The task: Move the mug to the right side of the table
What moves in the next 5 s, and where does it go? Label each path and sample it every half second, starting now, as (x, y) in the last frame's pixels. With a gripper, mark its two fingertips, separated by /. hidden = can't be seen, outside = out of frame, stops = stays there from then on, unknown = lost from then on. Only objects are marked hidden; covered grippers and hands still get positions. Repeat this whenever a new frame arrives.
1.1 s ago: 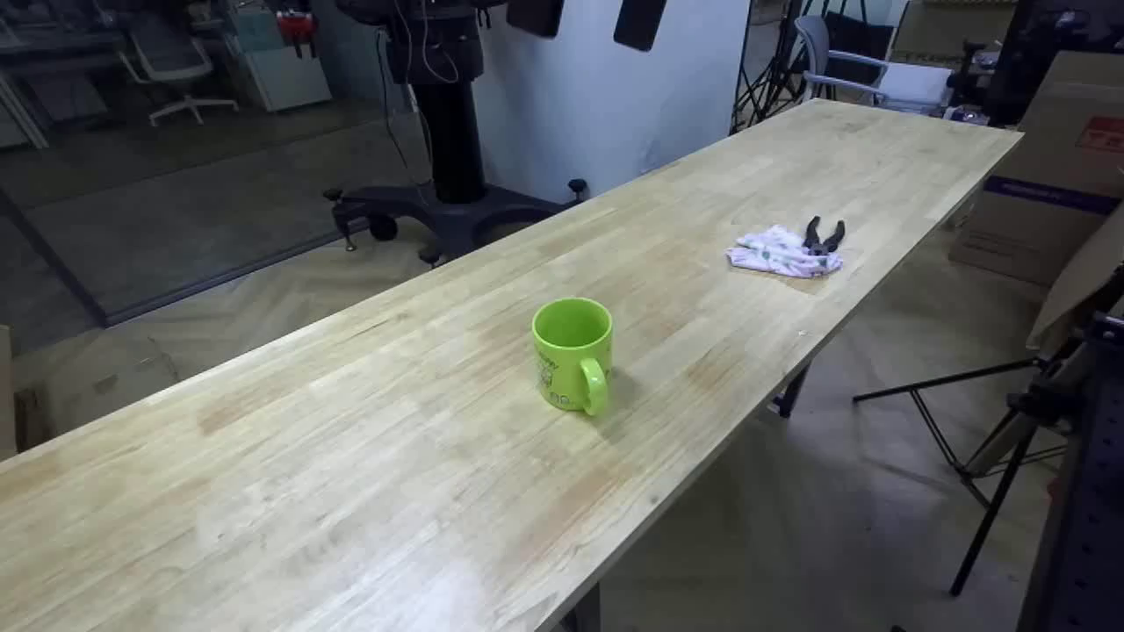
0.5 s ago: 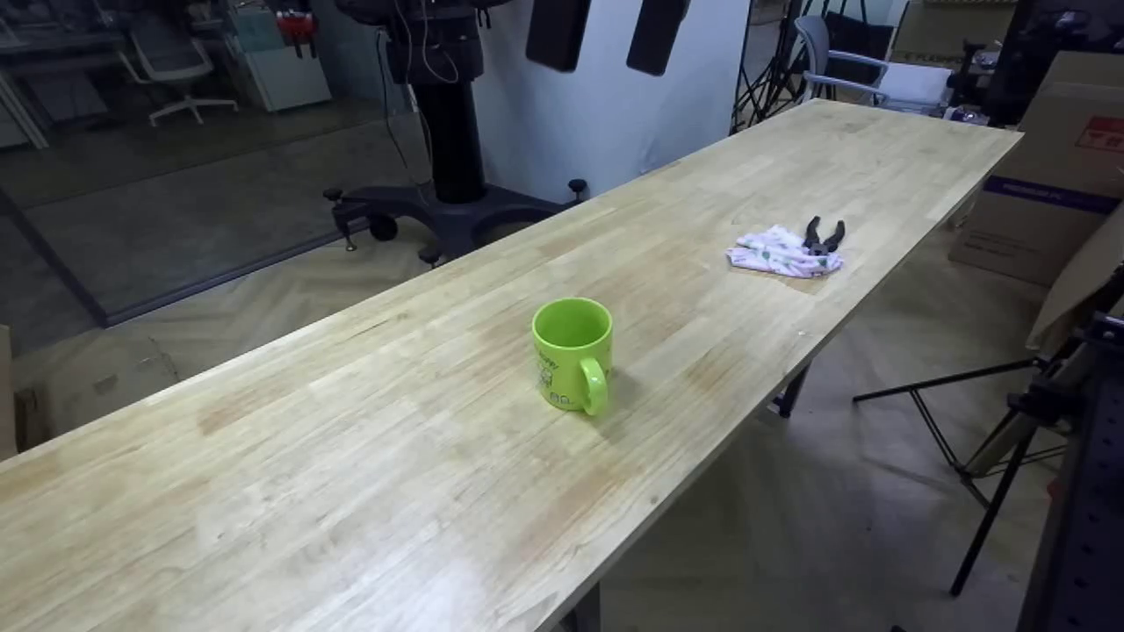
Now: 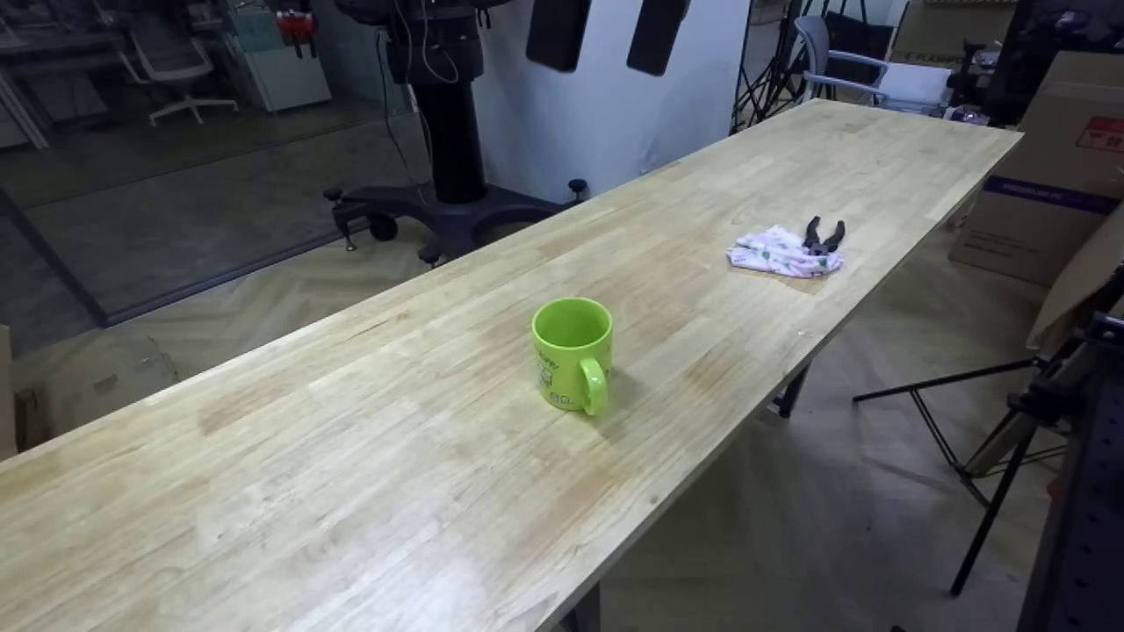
gripper: (641, 62)/(554, 55) (643, 62)/(556, 56) (668, 81)/(593, 81) (689, 83)/(631, 108) (665, 94)/(614, 126) (666, 136)/(616, 165) (687, 207)/(641, 241) (680, 223)/(637, 259) (648, 256)/(609, 294) (617, 274)/(582, 313) (596, 301)/(579, 323)

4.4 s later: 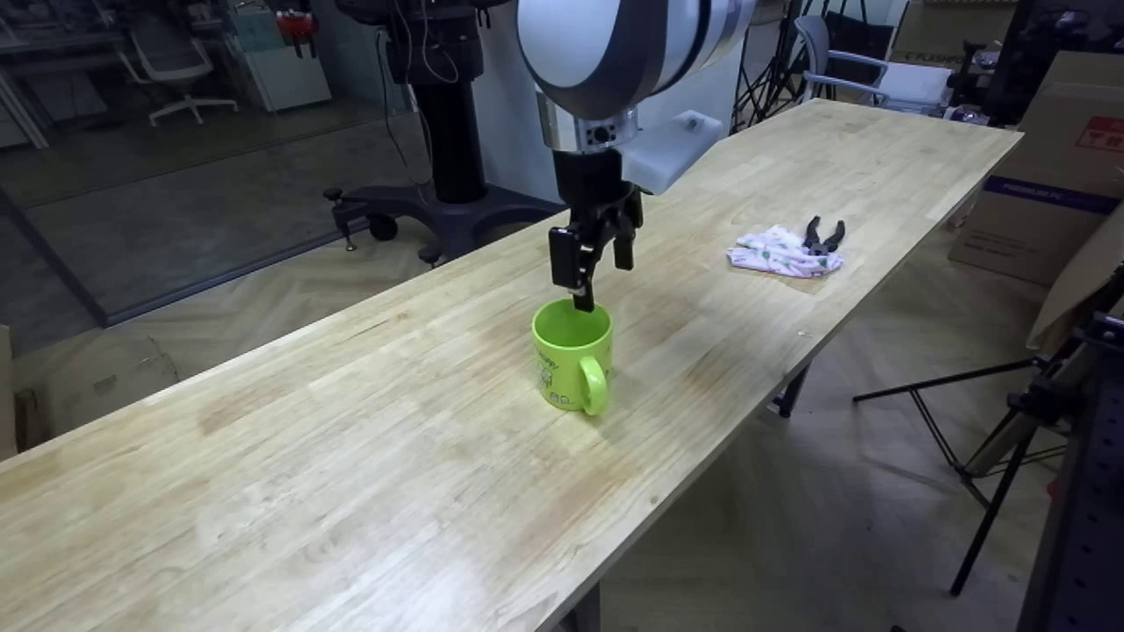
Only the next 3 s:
green mug: (573, 356) (568, 355) (564, 353) (564, 354) (595, 318) (638, 296) (640, 295)
gripper: (622, 269)/(586, 308) (600, 296)/(579, 322) (580, 315)/(577, 320) (577, 319)/(574, 323) (615, 286)/(611, 290) (668, 271)/(662, 273) (672, 266)/(649, 269)

